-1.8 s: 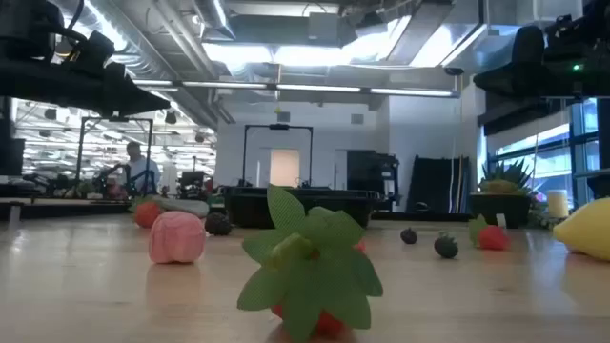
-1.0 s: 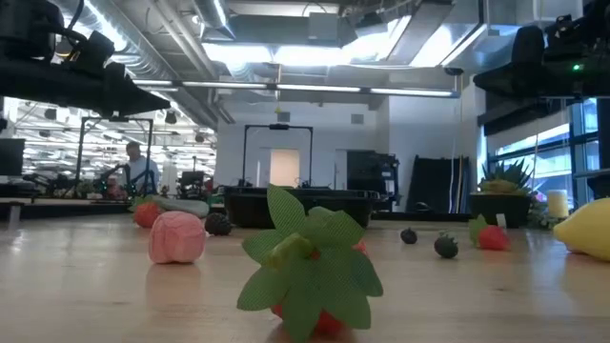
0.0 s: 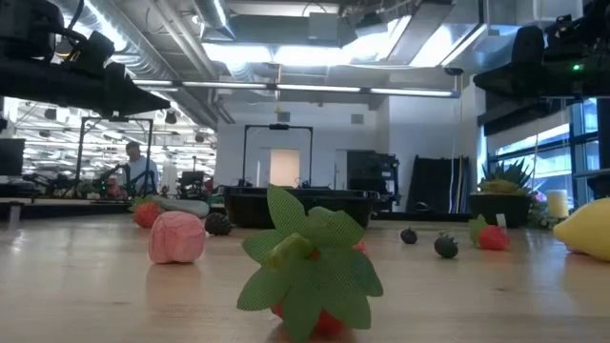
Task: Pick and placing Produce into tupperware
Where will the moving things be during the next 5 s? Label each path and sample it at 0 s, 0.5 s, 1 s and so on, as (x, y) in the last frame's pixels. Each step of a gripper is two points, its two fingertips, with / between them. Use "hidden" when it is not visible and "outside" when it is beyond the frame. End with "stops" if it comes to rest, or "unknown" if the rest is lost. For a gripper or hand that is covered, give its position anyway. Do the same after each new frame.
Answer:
robot's left gripper: (168, 105)/(168, 105) (168, 105)/(168, 105) (168, 105)/(168, 105) (168, 105)/(168, 105) (168, 105)/(168, 105) (168, 93)/(168, 93) (168, 85)/(168, 85) stops
robot's right gripper: (473, 80)/(475, 83) (473, 80)/(475, 83) (473, 80)/(475, 83) (473, 80)/(475, 83) (475, 74)/(476, 78) outside (383, 8)/(386, 10) (356, 80)/(359, 80) (347, 125)/(351, 125) (344, 137)/(358, 136) (337, 137)/(351, 143)

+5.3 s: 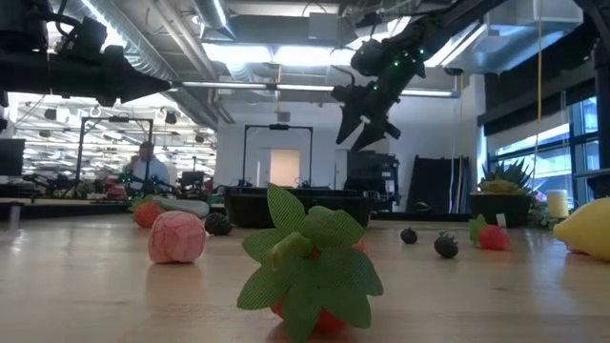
robot's right gripper: (336, 144)/(350, 152) (342, 179)/(355, 184) (345, 189)/(356, 190) (346, 189)/(358, 190) (343, 188)/(359, 191) (342, 188)/(355, 190) (343, 199)/(355, 200) (348, 207)/(359, 206) (351, 218)/(361, 216) stops

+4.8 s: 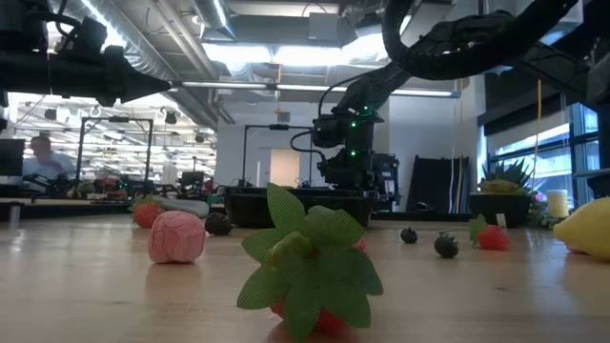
robot's left gripper: (168, 87)/(168, 87) (168, 87)/(168, 87) (168, 87)/(168, 87) (168, 87)/(168, 87) (168, 87)/(168, 87) (166, 81)/(166, 81) (157, 72)/(157, 72) stops
robot's right gripper: (348, 219)/(358, 217) (346, 219)/(356, 218) (346, 219)/(357, 218) (349, 219)/(354, 218) (349, 219)/(354, 218) (356, 216)/(360, 216) (337, 167)/(341, 168) (286, 130)/(290, 134) (274, 160)/(278, 162) (271, 189)/(277, 190) (270, 188)/(280, 191)

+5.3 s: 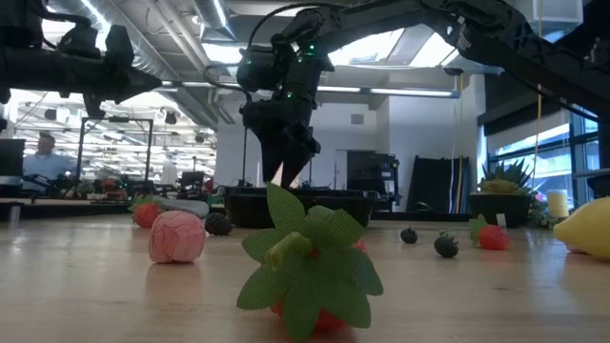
small dark berry: (409, 236) (409, 236) (409, 236) (409, 236) (409, 236) (409, 236) (409, 236) (409, 236) (400, 226) (355, 175) (310, 137)
robot's left gripper: (160, 83)/(160, 83) (160, 87)/(160, 87) (160, 88)/(160, 88) (161, 101)/(161, 101) (161, 107)/(161, 107) stops
robot's right gripper: (267, 179)/(283, 186) (315, 86)/(322, 99) (373, 83)/(375, 98) (403, 176)/(388, 177) (397, 205)/(381, 202) (412, 220)/(389, 214) (412, 250)/(388, 239) (417, 254)/(401, 247) (415, 252)/(407, 249) (367, 194)/(365, 193) (305, 132)/(306, 133)

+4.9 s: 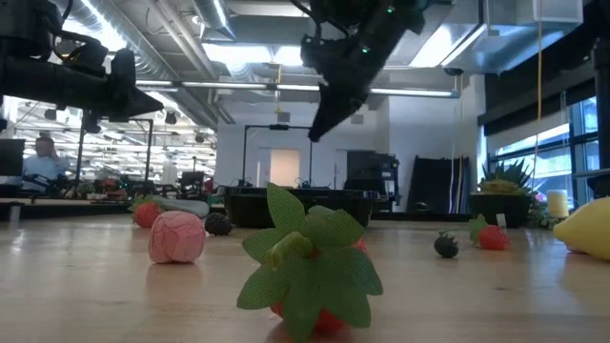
small dark berry: (315, 134) (293, 150) (297, 176) hidden hidden hidden hidden hidden hidden hidden hidden
robot's right gripper: (310, 138)/(311, 138) (290, 153)/(291, 154) (293, 181)/(296, 181) (292, 173)/(297, 174) (353, 173)/(345, 176) (394, 183)/(378, 187) (413, 179)/(402, 186) (435, 176)/(417, 184) (447, 216)/(427, 218) (453, 244)/(431, 241) (453, 255)/(436, 252)

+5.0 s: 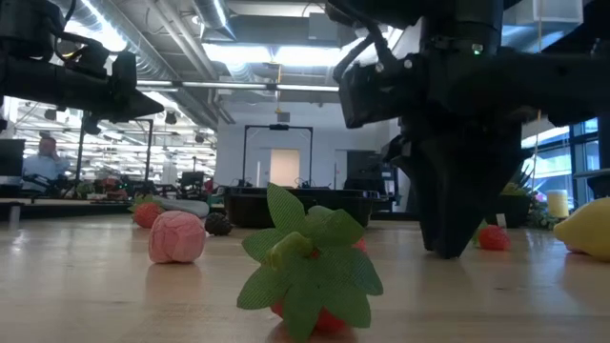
dark berry with green cap: (446, 246) (441, 246) (441, 246) (405, 218) (268, 134) (270, 177) (269, 178) hidden hidden hidden hidden
robot's right gripper: (453, 255)/(436, 252) (454, 270)/(446, 267) (447, 262)/(441, 259) (404, 226)/(400, 224) (265, 140)/(267, 141) (265, 182)/(269, 182) (263, 182)/(270, 182) (261, 182)/(273, 183) (260, 182)/(274, 183) (254, 116)/(259, 132) (320, 211)/(315, 216)

